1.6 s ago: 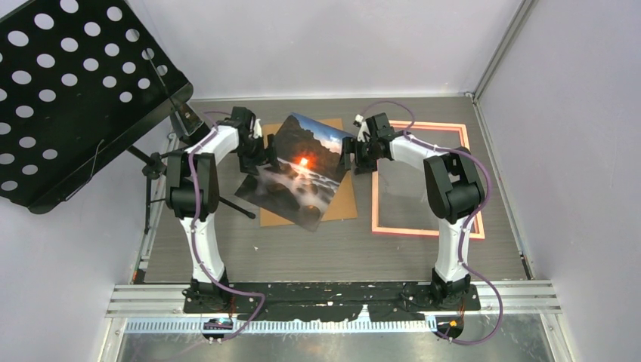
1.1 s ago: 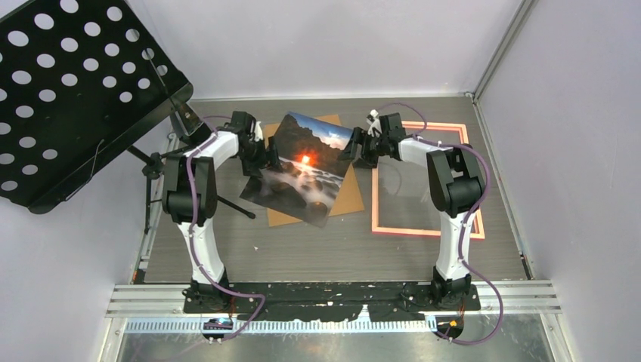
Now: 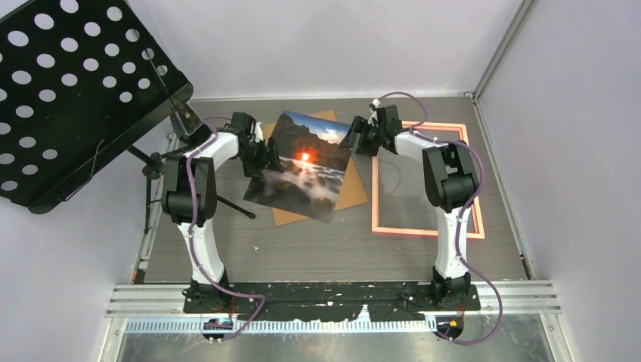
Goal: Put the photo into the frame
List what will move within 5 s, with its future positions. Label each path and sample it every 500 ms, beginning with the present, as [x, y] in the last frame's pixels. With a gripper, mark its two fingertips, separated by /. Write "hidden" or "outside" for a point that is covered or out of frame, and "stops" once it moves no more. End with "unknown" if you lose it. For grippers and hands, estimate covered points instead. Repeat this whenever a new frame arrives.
robot's left gripper: [265, 177]/[283, 171] [266, 178]/[284, 172] [266, 178]/[284, 172] [266, 178]/[284, 172] [267, 178]/[285, 172] [268, 179]/[286, 172] [268, 179]/[286, 172] [269, 179]/[286, 172] [265, 177]/[285, 170] [257, 178]/[279, 173] [254, 187]/[275, 182]
robot's right gripper: [341, 146]/[357, 152] [337, 142]/[350, 150] [338, 139]/[348, 149] [337, 140]/[348, 147] [338, 148]/[351, 152] [338, 157]/[353, 159] [338, 164]/[353, 167] [329, 163]/[340, 167] [330, 163]/[345, 165] [340, 172]/[355, 167] [343, 179]/[358, 171]

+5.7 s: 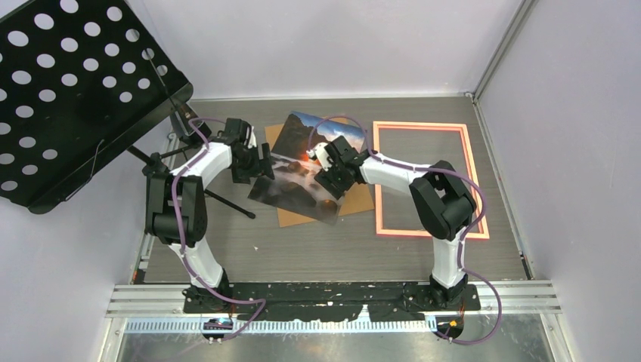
sunset photo: [309, 167] [309, 167] [309, 167] [309, 167] [309, 167] [311, 167] [312, 166] [317, 165] stops
robot's left gripper: [251, 182]/[273, 177] [252, 183]/[273, 178] [248, 190]/[270, 185] [248, 191]/[269, 185] [248, 194]/[270, 188] [250, 195]/[272, 188] [254, 196]/[275, 189] [260, 201]/[276, 195] [266, 204]/[276, 199] [271, 205]/[273, 204] [269, 203]/[269, 203]
robot's right gripper: [335, 193]/[347, 179] [351, 199]/[362, 182] [341, 196]/[351, 178] [333, 206]/[342, 190] [338, 206]/[348, 189] [343, 205]/[353, 189] [348, 203]/[357, 187] [356, 200]/[367, 184] [360, 200]/[370, 185] [361, 201]/[372, 185] [362, 202]/[376, 183]

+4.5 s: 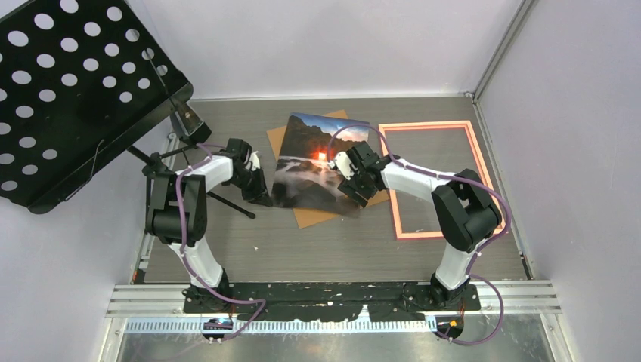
sunset photo: [322, 165] [321, 165] [321, 165] [325, 166] [328, 168] [331, 170] [333, 175] [335, 180] stops
robot's left gripper: [271, 204]/[272, 204] [269, 202]/[269, 202] [268, 188]/[268, 188] [280, 181]/[281, 181] [291, 183]/[291, 183] [296, 184]/[296, 184] [299, 185]/[299, 185] [299, 189]/[299, 189] [275, 192]/[294, 197] [279, 208]/[298, 207] [280, 216]/[298, 213]
robot's right gripper: [361, 201]/[372, 185] [362, 200]/[376, 180] [336, 166]/[356, 150] [299, 147]/[318, 141] [292, 153]/[311, 152] [289, 153]/[307, 154] [289, 168]/[305, 169] [297, 164]/[311, 163] [345, 188]/[361, 180] [353, 200]/[367, 188] [347, 205]/[360, 193]

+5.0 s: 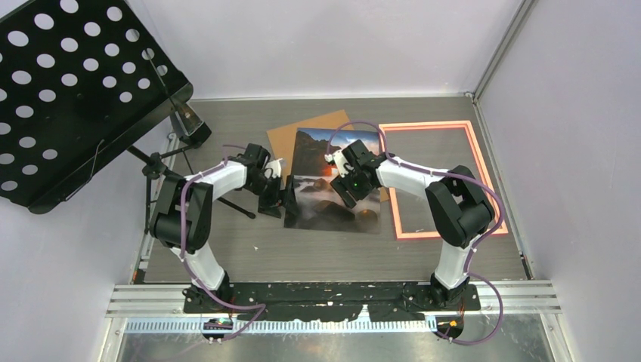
sunset photo: [335, 180] [335, 181] [335, 182] [335, 182] [331, 176] [319, 165] [311, 166] [319, 188] [330, 185] [340, 182] [343, 183]
robot's left gripper: [281, 217]/[299, 213] [289, 226]/[303, 218] [289, 225]/[298, 218] [295, 220]/[298, 216] [296, 213]/[296, 212] [280, 159]/[280, 159] [279, 142]/[280, 143] [311, 178]/[311, 179] [329, 186]/[329, 187] [341, 196]/[342, 196] [351, 205]/[351, 205]
robot's right gripper: [347, 205]/[360, 193] [343, 207]/[355, 195] [342, 207]/[354, 195] [341, 207]/[353, 195] [340, 208]/[355, 193] [345, 157]/[366, 148] [340, 139]/[359, 136] [353, 125]/[366, 130] [357, 150]/[370, 157] [357, 151]/[368, 159] [358, 161]/[368, 170]

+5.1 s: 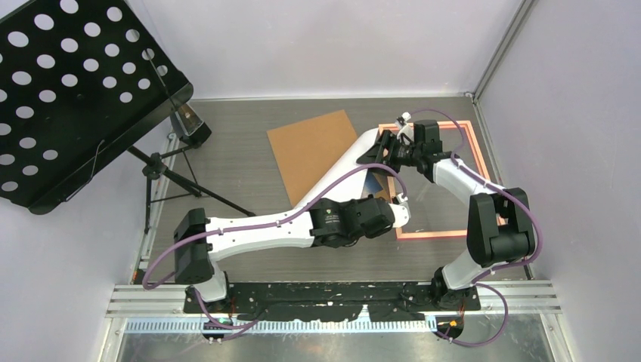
sunset photo: [344, 184] [344, 184] [343, 183] [347, 175] [379, 159] [416, 167] [441, 178] stops
robot's left gripper: [354, 206]/[354, 206] [357, 206]/[358, 206] [358, 206]/[358, 207] [351, 184]/[362, 215] [323, 153]/[344, 185] [326, 157]/[347, 189] [327, 159]/[347, 191] [331, 165]/[349, 197] stops
robot's right gripper: [358, 161]/[368, 169] [355, 164]/[359, 167] [357, 161]/[357, 161] [371, 151]/[371, 151] [394, 140]/[394, 140] [449, 158]/[449, 158] [478, 165]/[478, 165] [472, 158]/[473, 158] [465, 160]/[465, 160] stops

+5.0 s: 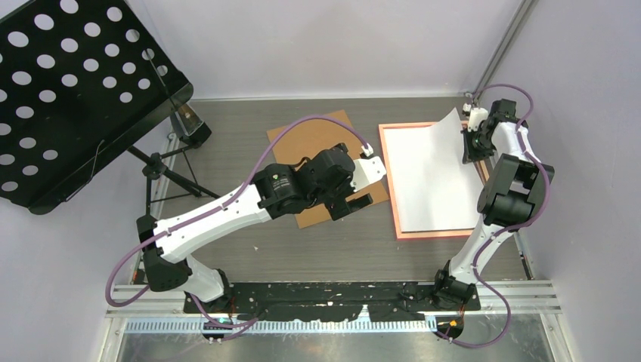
robot's left gripper: [333, 169]/[349, 202] [333, 169]/[349, 202] [333, 170]/[349, 202] [333, 170]/[349, 202] [332, 170]/[348, 203] [311, 164]/[329, 193] [266, 169]/[291, 186] [263, 184]/[287, 187] [271, 185]/[293, 181] [278, 192]/[298, 182] [284, 191]/[302, 180]
robot's right gripper: [464, 162]/[465, 162] [465, 162]/[468, 161] [460, 168]/[478, 167] [459, 169]/[483, 166] [461, 156]/[488, 152] [443, 162]/[469, 157] [437, 158]/[463, 152] [381, 160]/[402, 147] [356, 159]/[374, 149] [352, 158]/[371, 152] [351, 160]/[367, 157]

